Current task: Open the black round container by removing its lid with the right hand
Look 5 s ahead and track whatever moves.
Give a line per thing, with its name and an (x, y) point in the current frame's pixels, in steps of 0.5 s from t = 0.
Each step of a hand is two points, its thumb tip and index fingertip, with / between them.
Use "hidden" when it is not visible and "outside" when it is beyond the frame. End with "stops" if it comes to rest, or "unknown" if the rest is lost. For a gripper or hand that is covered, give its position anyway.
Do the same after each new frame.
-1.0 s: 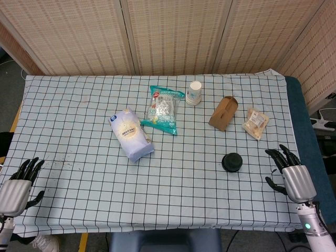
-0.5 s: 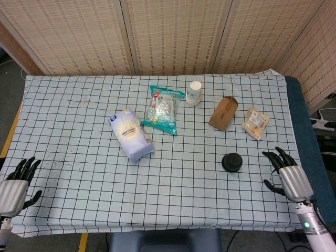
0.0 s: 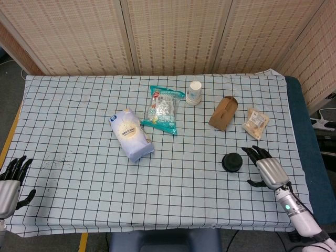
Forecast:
black round lid: (233, 162) (233, 162) (233, 162) (233, 162) (232, 162) (232, 164) (219, 160) (227, 156) (226, 155) (216, 156) (228, 155)
black round base with dice: (232, 163) (232, 163) (232, 163) (232, 163) (232, 163) (231, 164) (219, 161) (227, 157) (225, 156) (216, 157) (228, 156)
right robot hand: (247, 181)/(242, 148) (236, 177)/(229, 146) (233, 177)/(226, 147) (233, 175)/(227, 149) (233, 175)/(227, 151) (232, 174)/(227, 153) (221, 172)/(216, 150) (230, 167)/(222, 146) (228, 166)/(220, 146) (217, 168)/(211, 146) (231, 166)/(222, 146)

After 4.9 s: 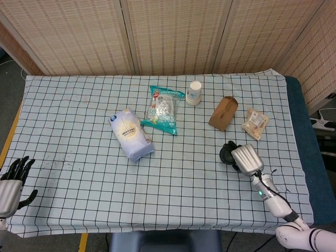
black round lid: (230, 154) (222, 157) (225, 157) (221, 159) (222, 163) (227, 166) (227, 166) (227, 166) (228, 165) (237, 161) (247, 165)
black round base with dice: (229, 155) (221, 158) (225, 158) (221, 159) (221, 164) (227, 167) stops
right robot hand: (233, 165)/(224, 145) (224, 169)/(217, 147) (227, 169)/(221, 147) (224, 170)/(217, 148) (224, 174)/(217, 153) (230, 177)/(222, 154) (232, 177)/(224, 151) (232, 175)/(225, 152) (232, 174)/(227, 154) (241, 170)/(237, 150) (250, 174)/(246, 154)

